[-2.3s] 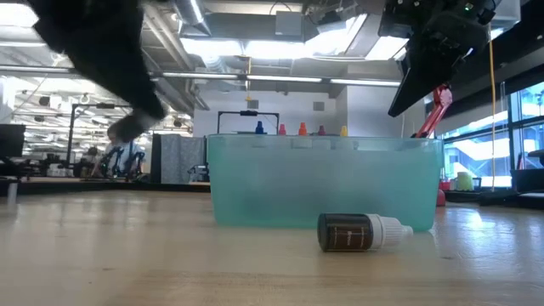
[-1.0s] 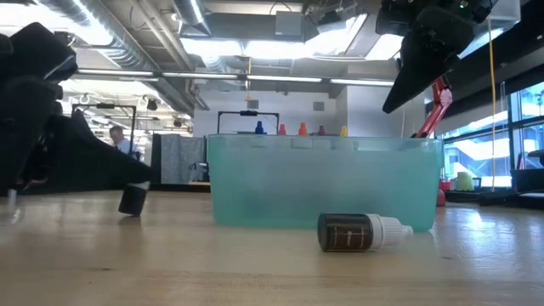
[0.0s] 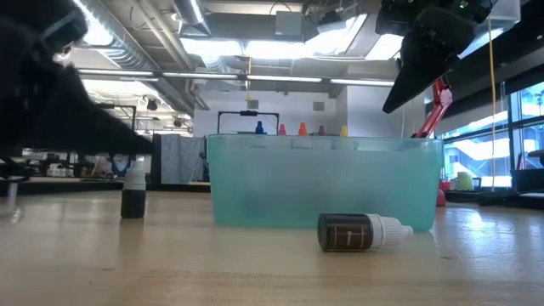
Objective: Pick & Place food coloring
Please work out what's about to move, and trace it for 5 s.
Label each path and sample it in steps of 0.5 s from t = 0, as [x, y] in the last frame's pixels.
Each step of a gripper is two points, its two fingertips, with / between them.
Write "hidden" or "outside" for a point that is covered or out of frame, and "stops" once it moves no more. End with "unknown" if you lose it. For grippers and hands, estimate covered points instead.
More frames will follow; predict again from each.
black dropper bottle with white cap: [133, 192] [133, 192] [133, 192] [133, 192] [133, 192] [133, 192] [145, 175] [164, 145] [183, 116] [231, 113] [299, 128]
robot's left gripper: [150, 153]/[154, 152] [160, 86]/[151, 60] [134, 161]/[137, 146] [147, 145]/[153, 132] [128, 177]/[134, 174] [130, 179]/[131, 178] [134, 181]/[136, 180] [136, 182]/[137, 181] [136, 147]/[136, 146] [257, 67]/[258, 64] [298, 116]/[299, 115]
robot's right gripper: [385, 110]/[385, 112] [387, 110]/[387, 112] [391, 113]/[390, 114] [391, 113]/[390, 114] [391, 113]/[390, 115] [393, 114]/[392, 116] stops

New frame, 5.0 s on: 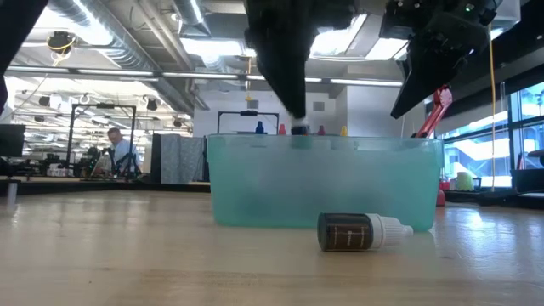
brown dropper bottle with white cap: [362, 232] [362, 232] [362, 232] [362, 232] [362, 232] [362, 232] [362, 232] [362, 232] [362, 232] [362, 232] [373, 167]
translucent teal plastic bin: [325, 181] [325, 181] [325, 181] [325, 181] [325, 181] [325, 181] [325, 181] [325, 181] [318, 181] [311, 182] [309, 182]
robot's left gripper: [298, 116]/[299, 115] [293, 156]/[293, 156] [295, 169]/[296, 170] [294, 169]/[296, 170] [270, 111]/[269, 110] [274, 23]/[272, 11] [216, 15]/outside [210, 12]/outside [209, 12]/outside [208, 17]/outside [208, 17]/outside
robot's right gripper: [395, 116]/[393, 117] [395, 116]/[394, 117] [398, 117]/[396, 118] [398, 118]/[397, 119] [399, 117]/[397, 118] [439, 63]/[431, 66] outside [493, 53]/[442, 79] [423, 179]/[389, 175] [386, 261]/[366, 235] [388, 272]/[370, 251]

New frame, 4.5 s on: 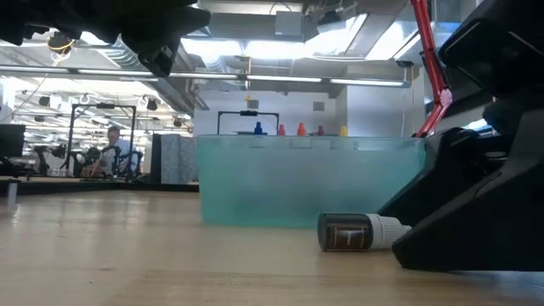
brown dropper bottle with white cap: [362, 232] [373, 167] [385, 102] [399, 58] [360, 111] [348, 134] [329, 142] hidden hidden hidden hidden
robot's left gripper: [208, 17]/outside [208, 17]/outside [208, 17]/outside [208, 18]/outside [204, 40]/[192, 28] [206, 48]/[196, 38] [212, 52]/[203, 49] [211, 57]/[203, 56] [210, 59]/[202, 58] [210, 59]/[202, 58] [217, 39]/[210, 30]
robot's right gripper: [386, 261]/[366, 235] [388, 272]/[370, 251] [409, 233]/[400, 229] [414, 58]/[409, 62] [376, 105]/[373, 106] [361, 131]/[356, 131] [337, 137]/[331, 134] [332, 155]/[325, 153] [326, 156]/[313, 151] [324, 143]/[313, 137] [427, 92]/[415, 91]

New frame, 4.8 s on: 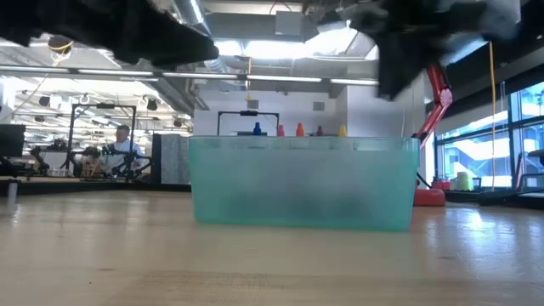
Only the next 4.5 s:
robot's left gripper: [218, 53]/[212, 48] [189, 31]/[184, 22] [161, 41]/[155, 31] [161, 55]/[157, 46] [152, 63]/[147, 55] [148, 72]/[143, 64] stops
robot's right gripper: [382, 102]/[373, 98] [479, 68]/[460, 75] [500, 69]/[481, 78] [487, 64]/[472, 72] [481, 42]/[467, 50] [468, 52]/[457, 58] stops

